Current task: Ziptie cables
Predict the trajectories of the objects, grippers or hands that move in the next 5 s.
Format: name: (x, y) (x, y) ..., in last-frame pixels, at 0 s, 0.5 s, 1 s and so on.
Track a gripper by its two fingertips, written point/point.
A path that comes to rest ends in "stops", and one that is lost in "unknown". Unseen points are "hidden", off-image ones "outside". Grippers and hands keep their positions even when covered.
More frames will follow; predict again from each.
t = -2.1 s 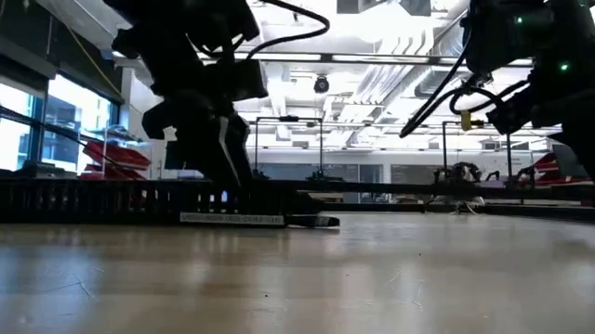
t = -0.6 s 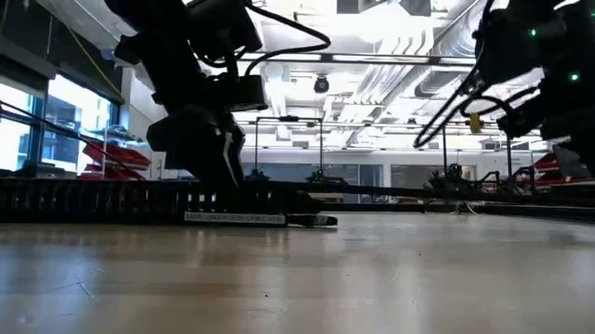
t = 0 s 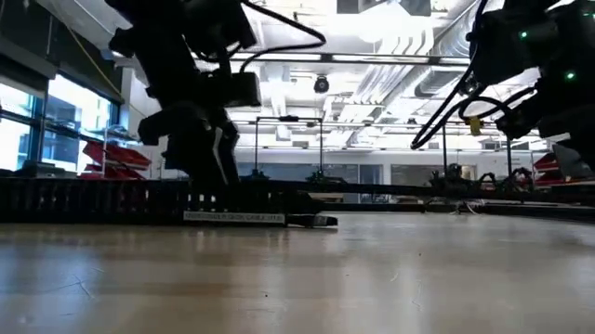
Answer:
left gripper: (228, 197)/(236, 194) (219, 193)/(230, 190) (217, 193)/(227, 190) (218, 193)/(228, 190) (216, 188)/(227, 186) (206, 177)/(215, 176) (205, 177)/(214, 174) (211, 184)/(220, 181) (217, 193)/(225, 191) (212, 195)/(221, 192) (190, 197)/(203, 192)
right gripper: (593, 199)/(593, 196) (588, 202)/(593, 199) (565, 196)/(574, 194) (548, 191)/(558, 189) (547, 190)/(556, 188) (549, 189)/(558, 188) (549, 189)/(559, 187) (549, 189)/(559, 187) (546, 189)/(556, 187) (541, 189)/(550, 187) (533, 188)/(542, 186)

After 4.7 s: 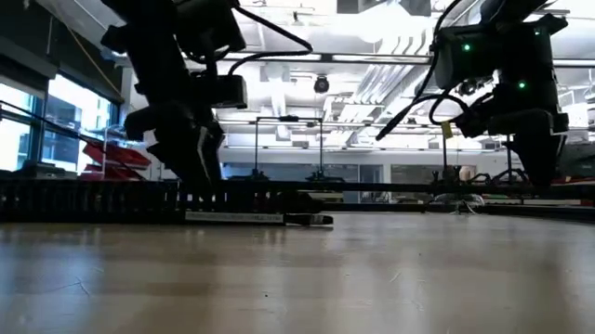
left gripper: (207, 197)/(218, 193) (178, 197)/(193, 192) (167, 209)/(184, 203) (170, 208)/(186, 203) (189, 197)/(204, 192) (192, 194)/(205, 189) (191, 193)/(205, 189) (196, 189)/(210, 186) (215, 187)/(225, 184) (211, 181)/(219, 178) (205, 170)/(213, 168)
right gripper: (539, 189)/(549, 187) (529, 187)/(538, 186) (525, 188)/(534, 186) (522, 188)/(531, 186) stops

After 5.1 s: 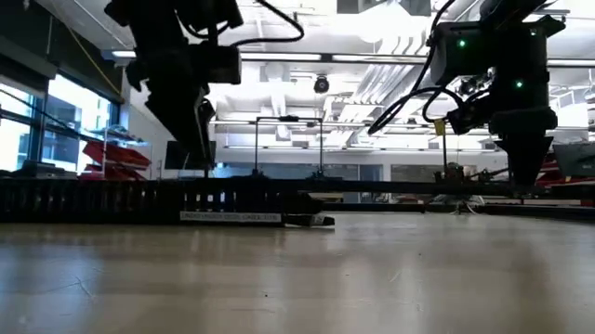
black slotted cable tray: (120, 201) (119, 201) (120, 201) (120, 201) (129, 202) (142, 202) (134, 202) (132, 202) (132, 202) (128, 202) (127, 202)
black cable with connector: (183, 210) (183, 210) (184, 210) (184, 210) (194, 210) (211, 211) (200, 211) (197, 211) (197, 211) (193, 211) (191, 211)
black zip tie: (86, 135) (79, 142) (80, 141) (81, 139) (90, 136) (105, 132) (102, 133) (97, 136) (96, 137) (90, 139) (82, 153)
left gripper: (205, 168)/(212, 166) (170, 198)/(181, 193) (175, 197)/(187, 192) (181, 196)/(193, 192) (198, 197)/(209, 192) (224, 197)/(235, 193) (206, 195)/(223, 191) (182, 202)/(201, 197) (183, 208)/(199, 202) (169, 201)/(190, 196) (147, 203)/(171, 198)
right gripper: (520, 188)/(529, 186) (526, 188)/(535, 186) (527, 188)/(536, 186) (527, 188)/(536, 186) (536, 188)/(545, 186) (552, 188)/(561, 186) (543, 189)/(552, 187) (538, 189)/(547, 188) (522, 190)/(531, 188) (522, 190)/(531, 188) (510, 191)/(520, 189)

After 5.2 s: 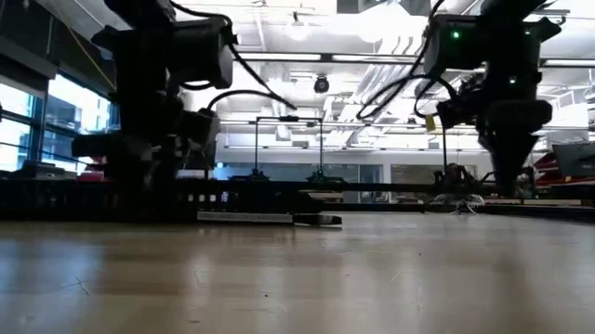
black slotted cable tray: (128, 202) (135, 202) (141, 202) (150, 202) (169, 199) (171, 201) (176, 202) (161, 202) (156, 201) (172, 199) (183, 198)
black cable with connector: (192, 211) (201, 211) (207, 211) (221, 210) (245, 209) (249, 211) (255, 212) (237, 212) (231, 211) (250, 210) (264, 209)
black zip tie: (79, 161) (85, 153) (86, 147) (88, 151) (98, 153) (98, 158) (99, 163) (87, 165) (83, 168) (91, 167) (97, 166)
left gripper: (138, 208)/(162, 202) (152, 201)/(176, 196) (145, 200)/(168, 195) (160, 210)/(178, 204) (182, 205)/(197, 199) (184, 208)/(199, 202) (190, 206)/(205, 200) (163, 200)/(180, 195) (150, 207)/(168, 201) (165, 201)/(181, 196) (171, 198)/(185, 193)
right gripper: (503, 192)/(512, 190) (502, 193)/(512, 191) (507, 193)/(516, 191) (527, 189)/(536, 187) (534, 184)/(543, 183) (534, 188)/(543, 186) (539, 190)/(548, 188) (534, 190)/(543, 189) (533, 191)/(543, 189) (527, 192)/(536, 190) (521, 192)/(530, 190)

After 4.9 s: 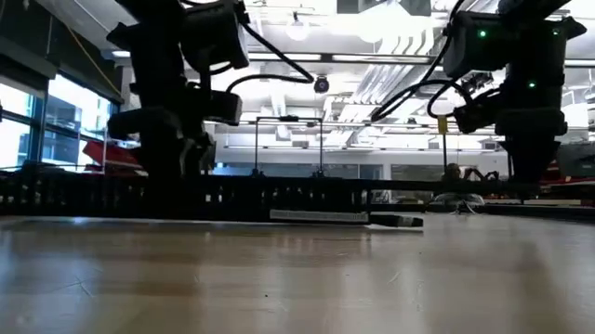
black slotted cable tray: (184, 198) (179, 200) (175, 201) (173, 202) (181, 202) (182, 202) (187, 202) (208, 192) (205, 198) stops
black cable with connector: (265, 209) (260, 210) (255, 212) (253, 212) (262, 212) (263, 212) (270, 212) (291, 204) (287, 209) stops
left gripper: (177, 197)/(191, 192) (149, 203)/(163, 197) (121, 209)/(136, 203) (127, 207)/(142, 201) (144, 204)/(159, 199) (146, 204)/(161, 199) (153, 205)/(167, 200) (175, 192)/(189, 187) (133, 180)/(149, 178) (106, 173)/(124, 171) (130, 181)/(145, 177)
right gripper: (522, 192)/(531, 190) (517, 192)/(526, 191) (512, 193)/(522, 191) (510, 193)/(520, 191) (519, 193)/(528, 191) (535, 190)/(544, 188) (536, 213)/(546, 212) (503, 203)/(512, 201) (504, 205)/(513, 203) (503, 205)/(512, 203) (498, 203)/(507, 201)

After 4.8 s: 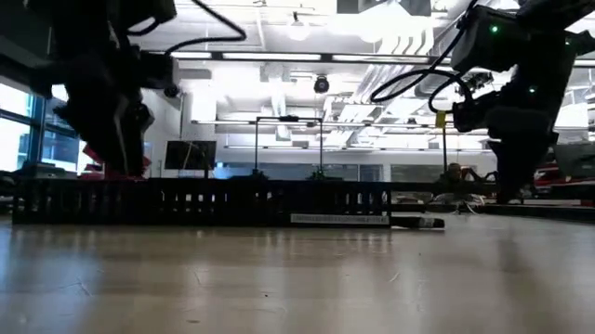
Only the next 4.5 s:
black slotted cable tray: (202, 202) (207, 202) (207, 202) (208, 203) (209, 203) (209, 203) (211, 203) (216, 203) (220, 201) (224, 199)
black cable with connector: (284, 212) (285, 212) (287, 212) (291, 213) (294, 213) (297, 213) (299, 213) (305, 213) (311, 213) (311, 210)
left gripper: (125, 179)/(140, 176) (138, 184)/(152, 178) (143, 193)/(156, 188) (136, 193)/(150, 188) (128, 192)/(144, 188) (117, 194)/(136, 189) (115, 197)/(135, 191) (127, 195)/(143, 190) (132, 193)/(147, 188) (136, 190)/(151, 186)
right gripper: (498, 203)/(508, 201) (496, 202)/(506, 200) (498, 203)/(508, 201) (495, 202)/(505, 201) (493, 202)/(502, 200) (489, 200)/(498, 198) (483, 198)/(493, 196) (488, 195)/(497, 193) (503, 191)/(513, 190) (492, 198)/(501, 196)

